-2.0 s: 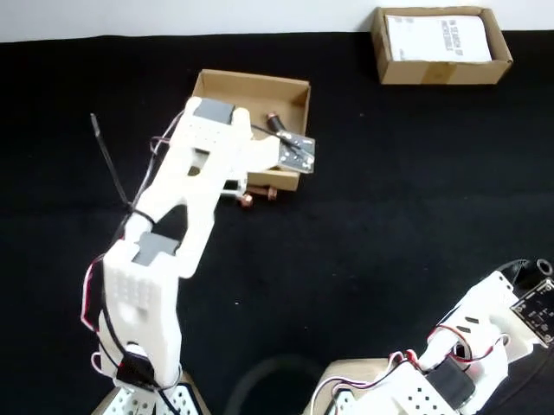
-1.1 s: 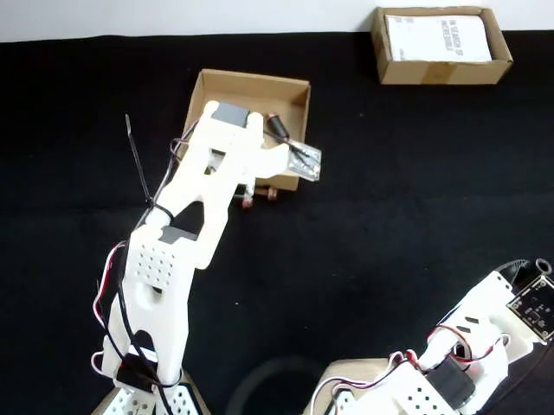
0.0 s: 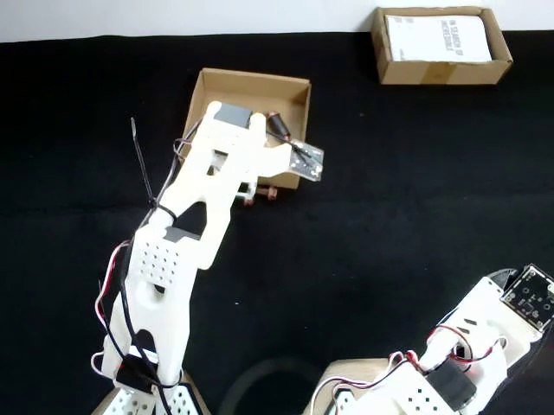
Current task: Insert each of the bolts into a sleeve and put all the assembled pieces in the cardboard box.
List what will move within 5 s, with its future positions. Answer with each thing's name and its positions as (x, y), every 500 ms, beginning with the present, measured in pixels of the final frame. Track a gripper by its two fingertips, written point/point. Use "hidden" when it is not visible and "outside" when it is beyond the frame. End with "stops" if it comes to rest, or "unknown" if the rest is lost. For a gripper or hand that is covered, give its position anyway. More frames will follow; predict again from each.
copper bolt: (229, 194) hidden hidden hidden (202, 177) (216, 177) (251, 179) (290, 164) (303, 162) (306, 168) (308, 169)
black sleeve: hidden hidden (538, 276) (482, 259) (391, 232) (338, 220) (320, 217) (313, 220) stops
left gripper: (234, 202)/(239, 182) (234, 201)/(238, 184) (234, 199)/(237, 186) (228, 185)/(226, 176) (218, 163)/(209, 158) (227, 172)/(210, 166) (261, 181)/(240, 173) (299, 163)/(278, 156) (312, 162)/(291, 155) (315, 168)/(294, 161) (318, 169)/(297, 162)
right gripper: (516, 271)/(532, 285) (522, 269)/(538, 283) (527, 268)/(545, 281) (473, 253)/(492, 263) (379, 229)/(401, 234) (326, 219)/(349, 219) (308, 216)/(330, 214) (301, 220)/(323, 217) stops

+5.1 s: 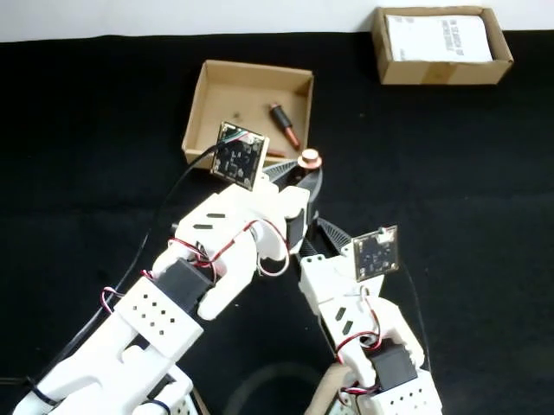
copper bolt: (309, 169) (309, 178) (310, 187) (319, 215) (330, 200) (304, 124) hidden hidden hidden hidden hidden
black sleeve: (310, 222) hidden hidden (319, 221) (329, 207) (306, 128) hidden hidden hidden hidden hidden
left gripper: (319, 169)/(298, 163) (319, 179)/(298, 172) (319, 188)/(299, 181) (323, 225)/(284, 213) (274, 219)/(266, 217) (160, 201)/(153, 200) (153, 210)/(146, 208) (146, 218)/(139, 216) (138, 226)/(132, 225) (105, 247)/(99, 248) (72, 269)/(66, 270)
right gripper: (298, 223)/(319, 220) (298, 223)/(319, 220) (298, 224)/(319, 220) (307, 220)/(330, 218) (316, 205)/(340, 204) (295, 132)/(315, 126) (282, 137)/(299, 127) (270, 141)/(283, 129) (257, 145)/(267, 130) (235, 176)/(247, 157) (213, 206)/(226, 185)

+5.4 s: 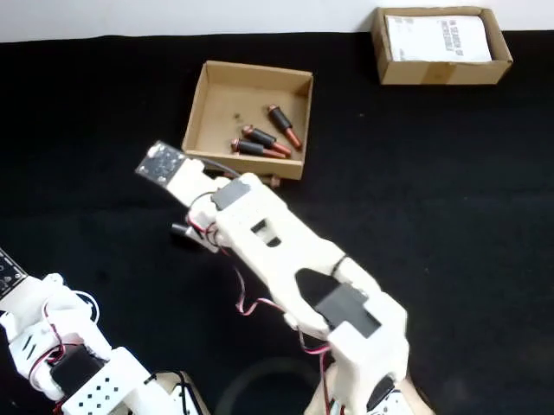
black sleeve: (185, 233) hidden hidden hidden hidden (381, 104) hidden hidden hidden hidden hidden
left gripper: (45, 286)/(40, 289) (45, 286)/(40, 289) (45, 285)/(40, 288) (53, 283)/(47, 286) (66, 281)/(60, 283) (79, 279)/(73, 281) (119, 253)/(112, 251) (166, 221)/(159, 215) (209, 195)/(201, 185) (230, 190)/(229, 177) (252, 186)/(257, 169)
right gripper: (196, 230)/(209, 207) (183, 237)/(195, 214) (179, 238)/(189, 218) (219, 205)/(230, 191) (284, 155)/(300, 144) (350, 104)/(370, 97) (421, 152)/(436, 154) (494, 226)/(502, 236) (552, 290)/(552, 307) (552, 313)/(552, 330) (552, 335)/(552, 353)

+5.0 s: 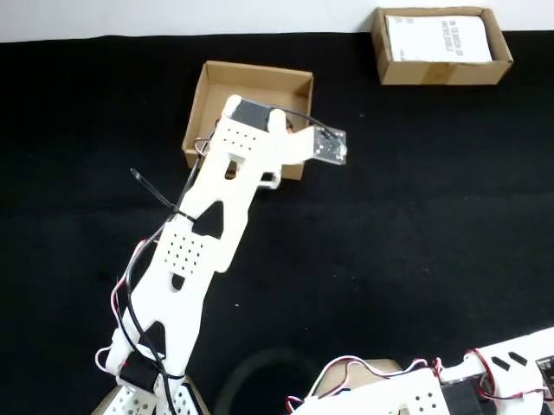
copper bolt: (254, 179) (254, 177) (253, 175) (251, 176) hidden (284, 89) (223, 154) (238, 163) (272, 158) (294, 160) (299, 169)
black sleeve: hidden hidden hidden hidden hidden (388, 207) (316, 218) (302, 218) (303, 216) (303, 214) hidden
left gripper: (252, 186)/(257, 169) (253, 185)/(258, 169) (255, 182)/(258, 169) (253, 173)/(254, 162) (262, 138)/(256, 127) (293, 90)/(274, 79) (237, 158)/(209, 142) (250, 162)/(223, 149) (280, 149)/(257, 141) (301, 148)/(279, 142) (306, 163)/(285, 156)
right gripper: (552, 335)/(552, 353) (552, 333)/(552, 350) (552, 327)/(552, 344) (552, 302)/(552, 319) (521, 255)/(526, 268) (376, 194)/(400, 193) (304, 211)/(326, 206) (290, 213)/(311, 206) stops

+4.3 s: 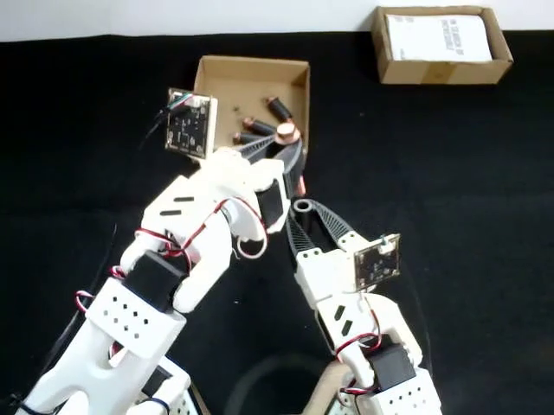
copper bolt: (293, 156) (297, 166) (301, 175) (304, 190) (310, 216) (335, 194) (324, 145) hidden hidden hidden hidden
black sleeve: (303, 214) hidden hidden hidden (310, 222) (335, 202) (325, 150) hidden hidden hidden hidden
left gripper: (299, 142)/(277, 137) (304, 157)/(283, 151) (310, 172)/(289, 165) (311, 197)/(290, 184) (280, 254)/(264, 225) (207, 255)/(202, 252) (166, 212)/(159, 211) (155, 220)/(147, 218) stops
right gripper: (291, 210)/(313, 202) (291, 210)/(313, 202) (291, 210)/(313, 202) (291, 211)/(313, 204) (296, 210)/(320, 206) (320, 186)/(346, 187) (304, 144)/(328, 140) (277, 136)/(291, 124) (264, 130)/(278, 113) (262, 124)/(282, 104) (260, 119)/(285, 94)

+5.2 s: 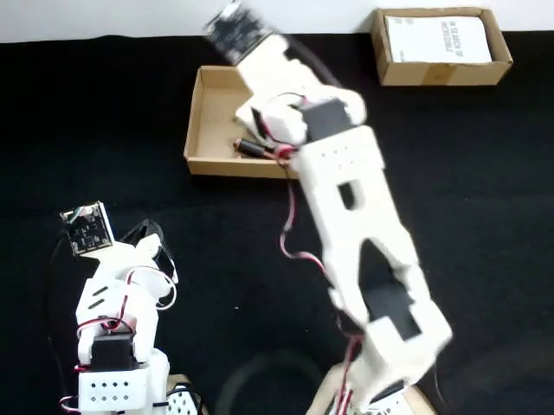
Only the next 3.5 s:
left gripper: (155, 222)/(147, 220) (157, 234)/(149, 232) (157, 249)/(149, 248) (154, 270)/(147, 268) (153, 291)/(145, 290) (153, 301)/(145, 300) stops
right gripper: (259, 117)/(287, 91) (349, 164)/(399, 152) (393, 210)/(447, 207) (369, 253)/(400, 252) (361, 286)/(377, 285) (364, 297)/(374, 297) stops

